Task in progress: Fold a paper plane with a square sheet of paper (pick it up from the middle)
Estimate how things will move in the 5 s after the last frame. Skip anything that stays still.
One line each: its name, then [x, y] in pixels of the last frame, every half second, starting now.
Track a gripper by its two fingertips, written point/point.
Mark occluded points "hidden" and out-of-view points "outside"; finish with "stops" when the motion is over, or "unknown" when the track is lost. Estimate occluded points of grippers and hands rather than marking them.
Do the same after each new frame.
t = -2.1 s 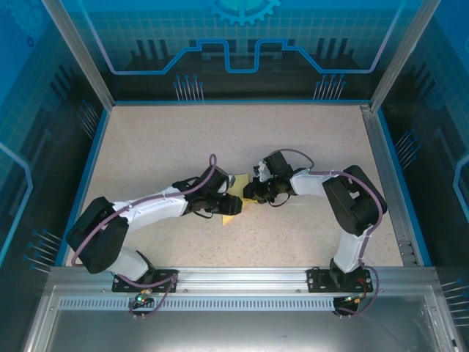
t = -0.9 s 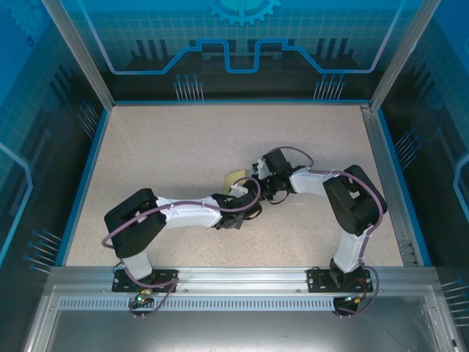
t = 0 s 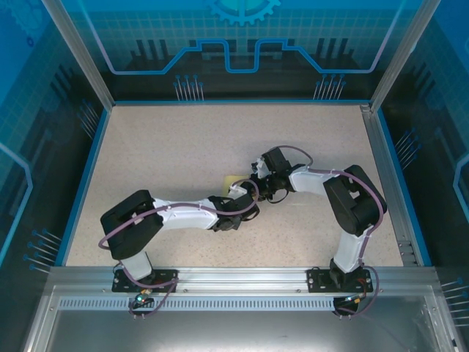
robot's left gripper: [227, 211]/[227, 211] [222, 210]/[230, 213] [220, 209]/[228, 213] [221, 210]/[226, 213] [223, 211]/[224, 212] [219, 210]/[219, 210] [223, 210]/[223, 210] [223, 210]/[223, 210] [222, 209]/[226, 208] [218, 209]/[227, 208] [217, 210]/[226, 211]
robot's right gripper: [240, 194]/[244, 196] [238, 193]/[240, 194] [238, 193]/[239, 194] [239, 194]/[239, 194] [238, 193]/[239, 193] [245, 185]/[252, 188] [238, 194]/[243, 195] [228, 193]/[231, 194] stops

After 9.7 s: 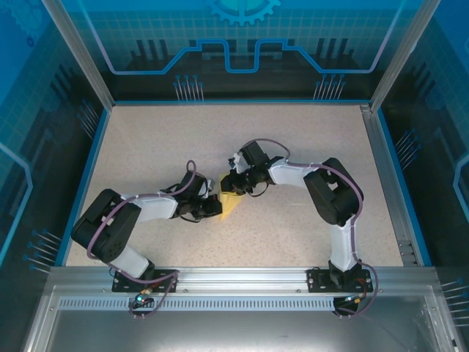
robot's left gripper: [221, 211]/[221, 211] [221, 211]/[221, 211] [220, 211]/[223, 210] [204, 206]/[208, 204] [216, 205]/[222, 202] [222, 207]/[224, 206] [223, 209]/[223, 209] [222, 211]/[222, 211] [221, 211]/[221, 211] [218, 213]/[221, 212] [216, 217]/[219, 215]

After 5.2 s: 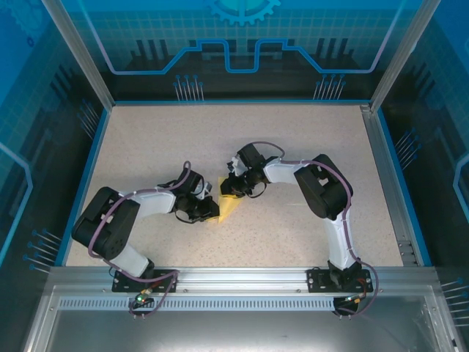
robot's left gripper: [216, 217]/[218, 216] [212, 208]/[216, 207] [225, 211]/[227, 210] [224, 215]/[226, 215] [224, 219]/[226, 218] [222, 223]/[224, 222] [217, 220]/[220, 219] [227, 208]/[228, 207] stops

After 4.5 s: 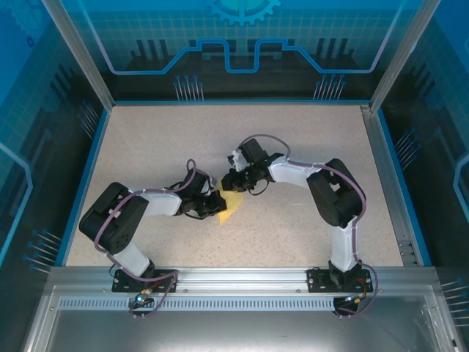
robot's left gripper: [225, 209]/[226, 209] [226, 209]/[226, 209] [227, 209]/[227, 209] [226, 209]/[227, 209] [226, 209]/[226, 209] [226, 211]/[227, 210] [221, 222]/[224, 221] [208, 223]/[212, 222] [208, 204]/[216, 201] [214, 200]/[222, 198] [215, 201]/[223, 199]
robot's right gripper: [222, 189]/[225, 189] [226, 192]/[228, 192] [232, 178]/[234, 179] [238, 169]/[240, 170] [228, 184]/[231, 184] [228, 189]/[231, 190] [228, 189]/[231, 190] [228, 189]/[231, 190] [241, 181]/[247, 183] [242, 194]/[249, 196] [241, 196]/[247, 199]

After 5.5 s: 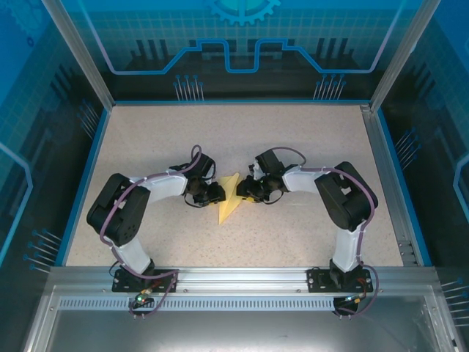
yellow folded paper: [230, 196] [230, 196] [230, 197] [233, 194] [260, 184] [275, 189] [271, 192] [263, 197] [256, 202] [251, 204] [249, 204]
robot's left gripper: [216, 202]/[223, 200] [216, 202]/[222, 201] [216, 202]/[221, 201] [213, 196]/[220, 194] [200, 193]/[210, 190] [200, 197]/[210, 194] [201, 198]/[211, 195] [194, 196]/[204, 193] [191, 198]/[201, 194] [197, 200]/[208, 195] [207, 203]/[218, 199]
robot's right gripper: [237, 196]/[243, 198] [231, 190]/[238, 194] [228, 190]/[233, 192] [231, 189]/[232, 189] [265, 174]/[267, 174] [271, 183]/[273, 182] [274, 179]/[276, 179] [269, 189]/[271, 188] [243, 201]/[252, 197] [248, 188]/[264, 189] [252, 192]/[259, 193]

